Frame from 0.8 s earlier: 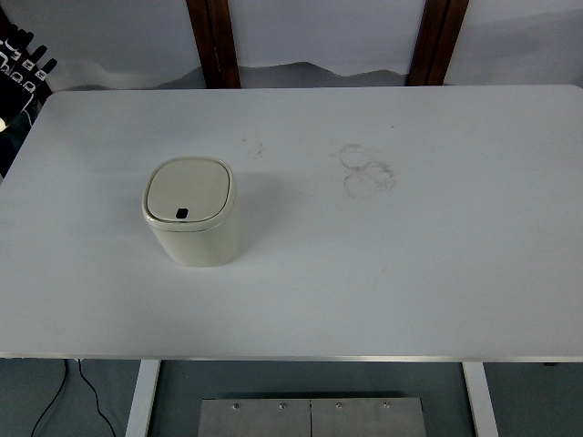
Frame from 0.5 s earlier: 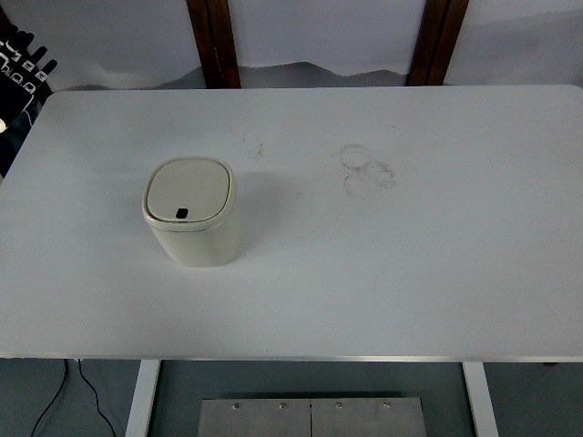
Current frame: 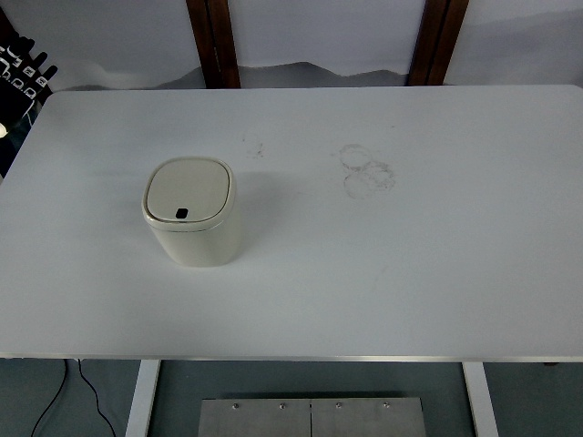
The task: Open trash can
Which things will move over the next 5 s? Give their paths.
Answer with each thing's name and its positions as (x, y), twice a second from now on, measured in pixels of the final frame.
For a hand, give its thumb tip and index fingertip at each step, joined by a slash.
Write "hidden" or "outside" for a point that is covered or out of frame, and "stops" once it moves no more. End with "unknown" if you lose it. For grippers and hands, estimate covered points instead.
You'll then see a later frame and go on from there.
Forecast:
black and white robot hand: (25, 38)/(14, 35) (36, 46)/(25, 41) (51, 37)/(39, 34) (65, 29)/(54, 27) (87, 23)/(71, 2) (106, 67)/(105, 11) (117, 108)/(131, 43) (127, 147)/(156, 79) (137, 187)/(181, 115) (160, 225)/(216, 151) (155, 249)/(210, 179)

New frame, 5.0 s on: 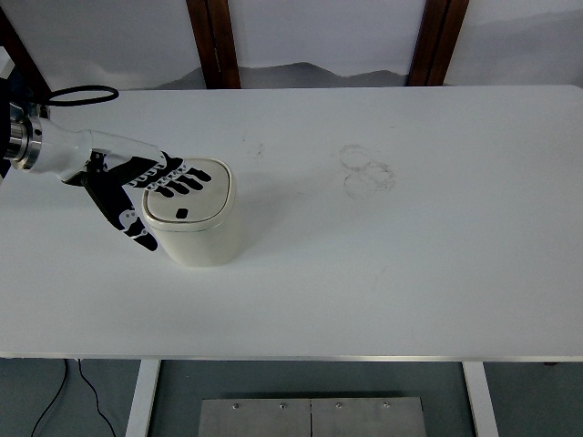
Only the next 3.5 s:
small cream lidded trash can: (192, 211) (192, 211) (192, 210) (192, 200) (191, 194) stops
black and white robot hand: (155, 249)/(210, 179) (159, 258)/(213, 190) (161, 245)/(216, 177) (161, 188)/(213, 114) outside outside outside outside

